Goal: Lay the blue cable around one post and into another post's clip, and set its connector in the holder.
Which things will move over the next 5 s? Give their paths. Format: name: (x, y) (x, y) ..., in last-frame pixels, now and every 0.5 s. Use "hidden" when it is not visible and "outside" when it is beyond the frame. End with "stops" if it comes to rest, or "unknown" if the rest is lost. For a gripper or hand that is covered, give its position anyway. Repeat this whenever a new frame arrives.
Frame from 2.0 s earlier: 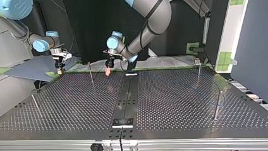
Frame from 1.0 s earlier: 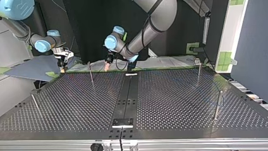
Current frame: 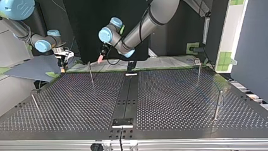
robot's left gripper: (102, 57) (101, 56) (101, 56) (101, 56) (102, 56) (111, 65) (128, 70) (133, 66) (148, 63) (160, 60) (170, 66)

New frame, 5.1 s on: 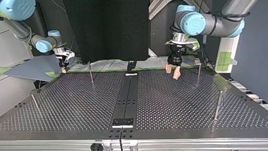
robot's left gripper: (172, 70) (195, 79) (211, 77) (225, 82) (222, 87) (219, 84) (219, 87) (219, 92) (218, 97) stops
robot's right gripper: (66, 70) (66, 69) (66, 69) (66, 69) (67, 69) (67, 69) (68, 69) (68, 69) (69, 70) (66, 71) (60, 77)

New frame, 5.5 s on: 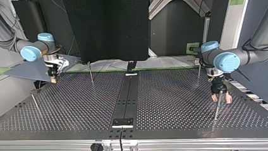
blue cable: (165, 83) (161, 83) (157, 83) (152, 85) stops
robot's right gripper: (56, 79) (50, 76) (40, 78) (33, 79) (30, 82) (32, 84) (34, 88) (36, 88) (36, 86) (37, 87) (35, 87)

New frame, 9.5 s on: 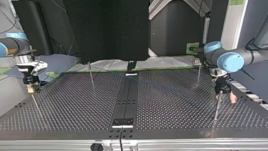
robot's left gripper: (225, 97) (225, 97) (225, 96) (219, 94) (221, 91) (219, 84) (213, 80) (230, 89) (244, 96) (247, 106) (256, 116)

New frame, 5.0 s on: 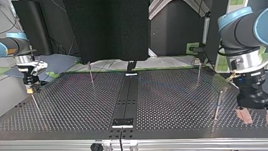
robot's left gripper: (256, 116) (237, 101) (229, 90) (225, 82) (222, 72) (221, 63) (227, 66) (230, 71) (230, 72) (230, 72) (226, 73)

